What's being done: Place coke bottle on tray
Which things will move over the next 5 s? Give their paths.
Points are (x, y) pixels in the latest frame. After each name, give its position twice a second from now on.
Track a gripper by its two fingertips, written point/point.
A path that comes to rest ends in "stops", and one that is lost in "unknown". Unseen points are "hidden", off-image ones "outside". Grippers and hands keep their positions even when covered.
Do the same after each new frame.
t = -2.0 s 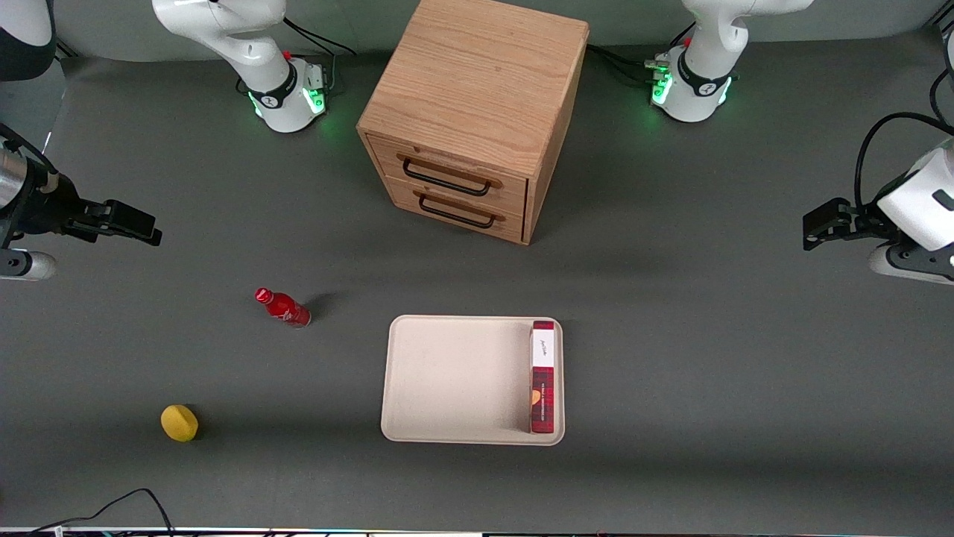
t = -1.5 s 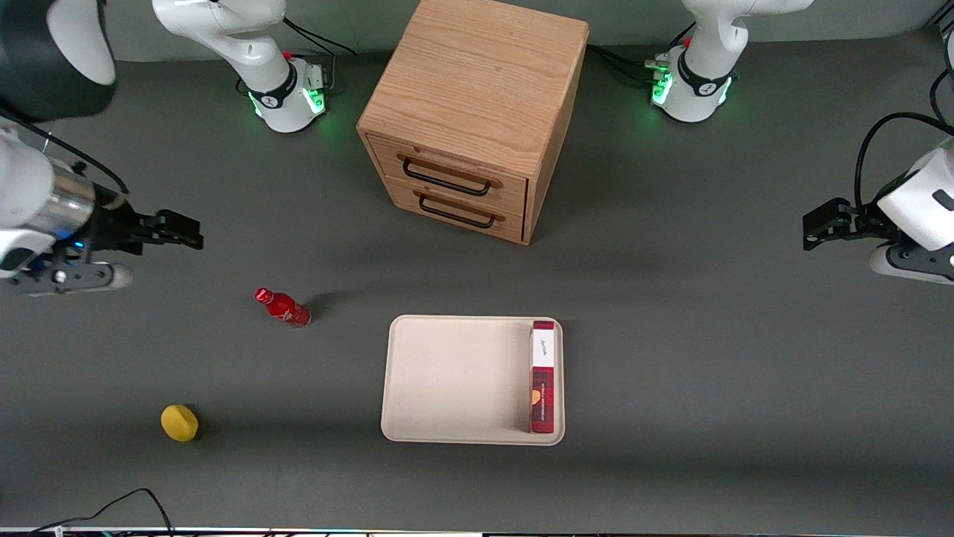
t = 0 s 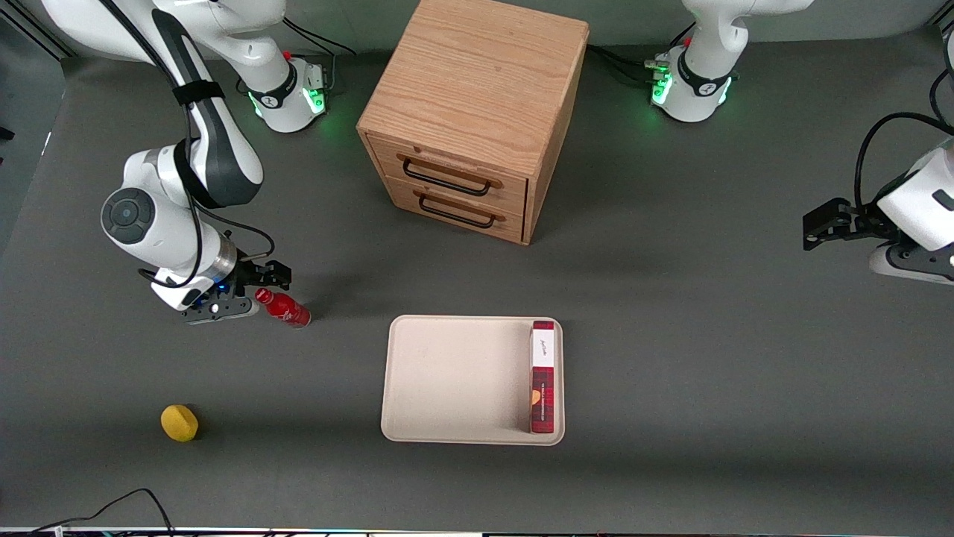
gripper: (245, 292)/(285, 286) (251, 291)/(283, 286) (264, 290)/(269, 289) (265, 289)/(266, 289) (240, 274)/(265, 271) (147, 230)/(202, 222) (121, 229)/(180, 222) (195, 291)/(244, 283) (234, 301)/(278, 293) (243, 299)/(283, 292) (252, 297)/(280, 293)

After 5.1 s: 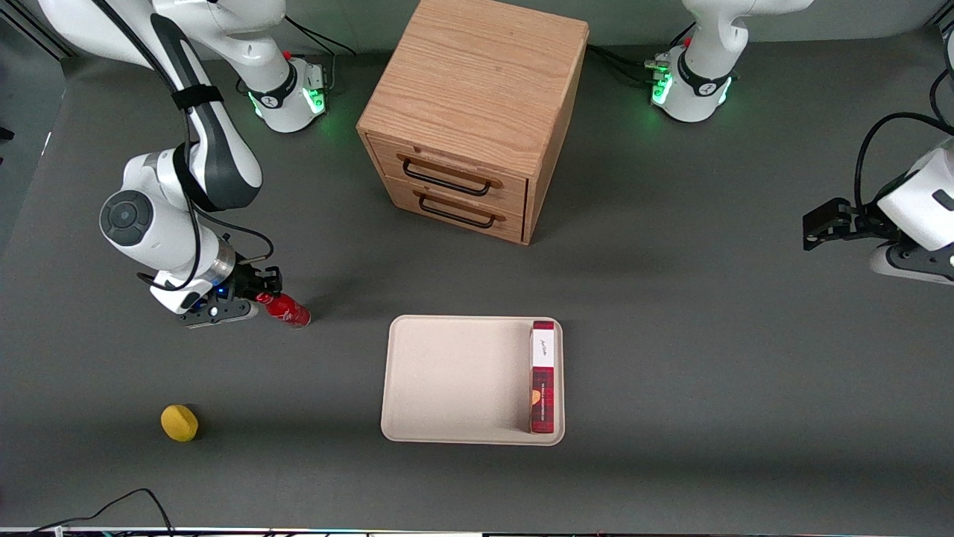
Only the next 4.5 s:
red coke bottle: (285, 309) (284, 308) (234, 268) (199, 242) (260, 284) (348, 332) (410, 373) (405, 391) stops
gripper: (255, 297)/(277, 293) (258, 295)/(272, 292) (198, 250)/(215, 247) (132, 195)/(152, 193) (259, 275)/(277, 273) (362, 318)/(379, 315) (386, 362)/(402, 360) (384, 375)/(399, 373) (371, 379)/(406, 374) (325, 372)/(374, 368)

